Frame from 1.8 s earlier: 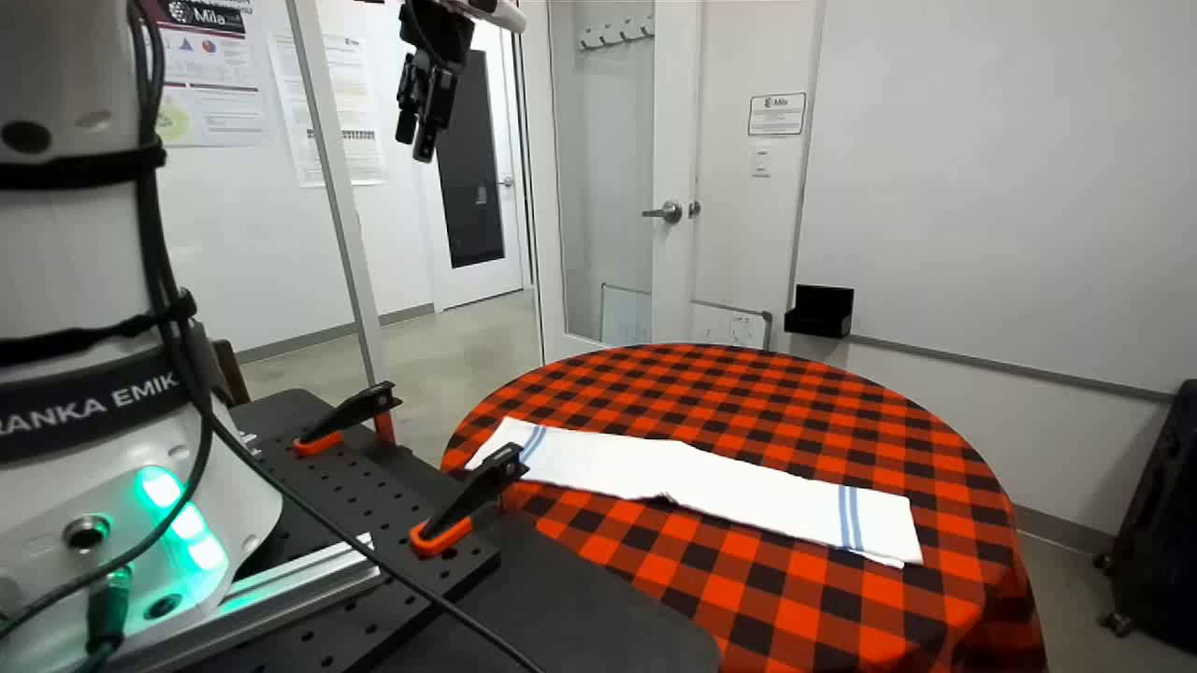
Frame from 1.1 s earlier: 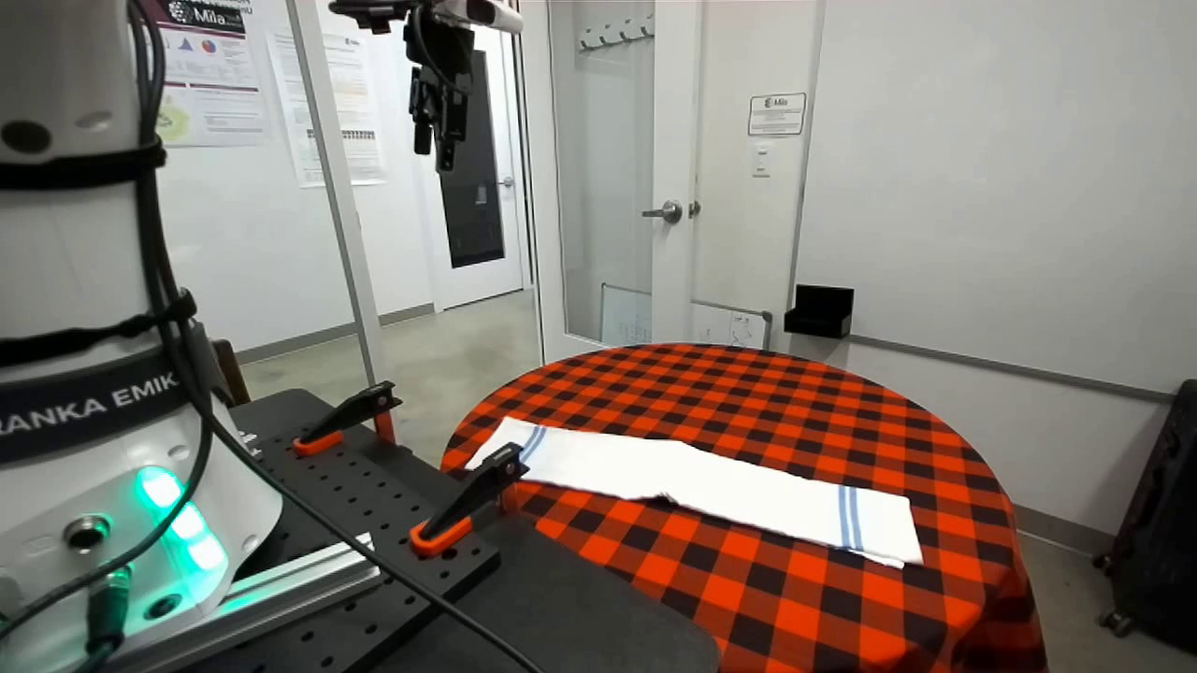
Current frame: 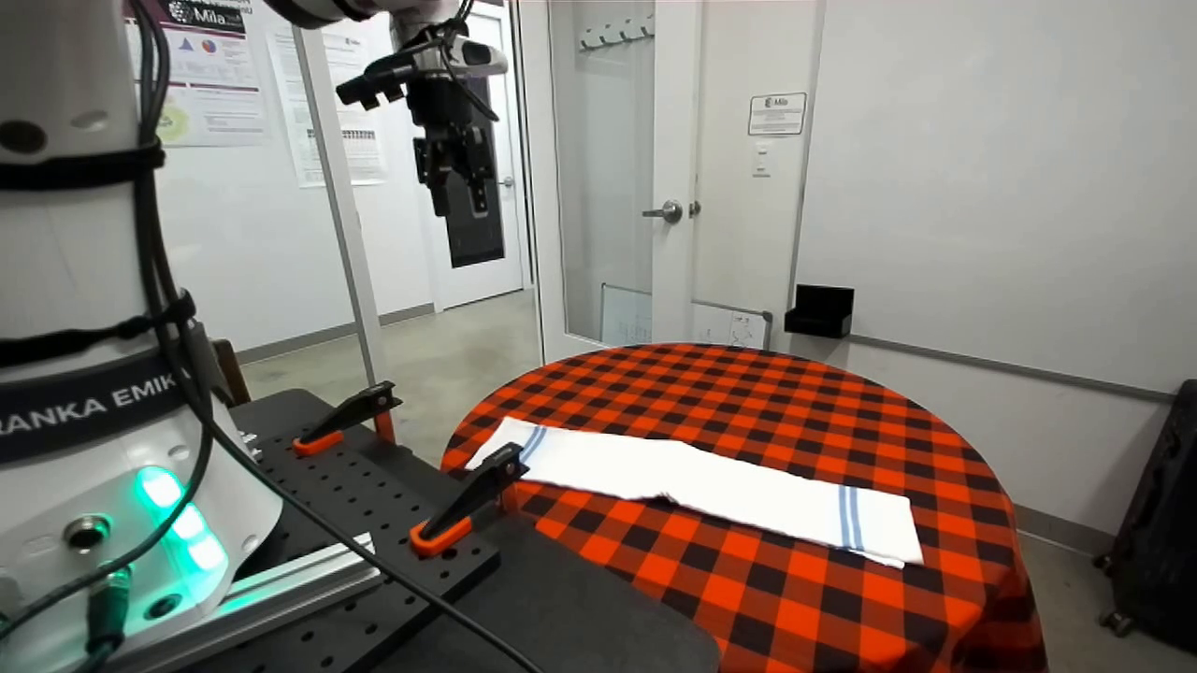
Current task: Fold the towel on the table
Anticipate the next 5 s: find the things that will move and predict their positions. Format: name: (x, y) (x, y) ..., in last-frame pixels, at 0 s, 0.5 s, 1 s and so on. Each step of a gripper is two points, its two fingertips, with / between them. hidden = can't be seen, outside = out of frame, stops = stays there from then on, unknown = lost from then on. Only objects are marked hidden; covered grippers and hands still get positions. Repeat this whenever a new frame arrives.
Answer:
white towel with blue stripes: (694, 479) (694, 479) (694, 479) (694, 479) (694, 479) (694, 479) (691, 479) (683, 479) (651, 467) (588, 440) (574, 421)
gripper: (481, 215)/(447, 214) (510, 267)/(470, 272) (514, 329)/(477, 327) (506, 376)/(470, 373) (510, 413)/(474, 409) (519, 433)/(484, 428) (521, 447)/(493, 442) (515, 439)/(508, 438) (495, 405)/(493, 404) (454, 352)/(452, 351) (465, 298)/(463, 298)

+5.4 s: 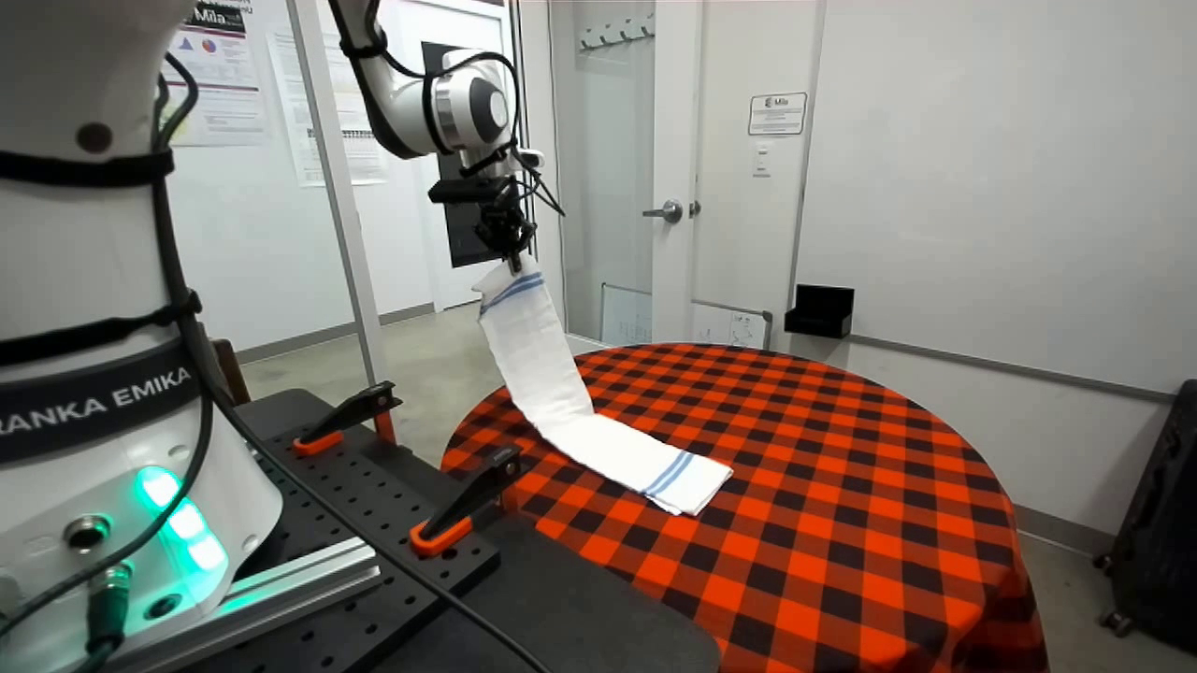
white towel with blue stripes: (582, 409) (588, 392) (607, 362) (614, 356) (630, 360) (649, 366) (666, 371) (674, 382) (675, 394) (662, 408) (650, 419)
gripper: (515, 273)/(513, 273) (559, 252)/(556, 252) (590, 194)/(588, 196) (597, 186)/(594, 188) (644, 156)/(641, 159) (649, 170)/(647, 173) (665, 190)/(663, 194) (672, 219)/(671, 222) (656, 262)/(654, 265) (623, 307)/(621, 309) (620, 315)/(618, 317)

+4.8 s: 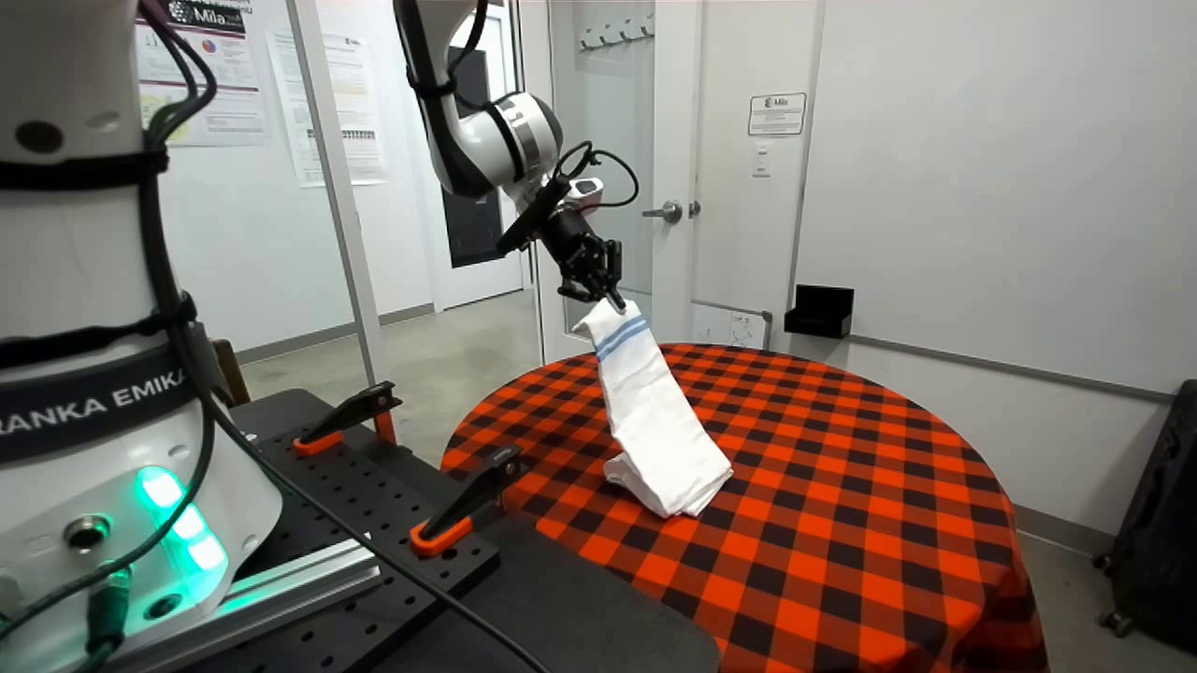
white towel with blue stripes: (655, 417) (643, 423) (638, 428) (636, 433) (636, 430) (641, 430) (651, 445) (661, 461) stops
gripper: (624, 313)/(621, 315) (599, 327)/(596, 328) (586, 357)/(584, 357) (597, 361)/(595, 361) (594, 350)/(592, 350) (612, 350)/(610, 349) (645, 390)/(643, 389) (673, 420)/(671, 419) (687, 426)/(674, 417) (651, 428)/(629, 405) (575, 378)/(560, 347)

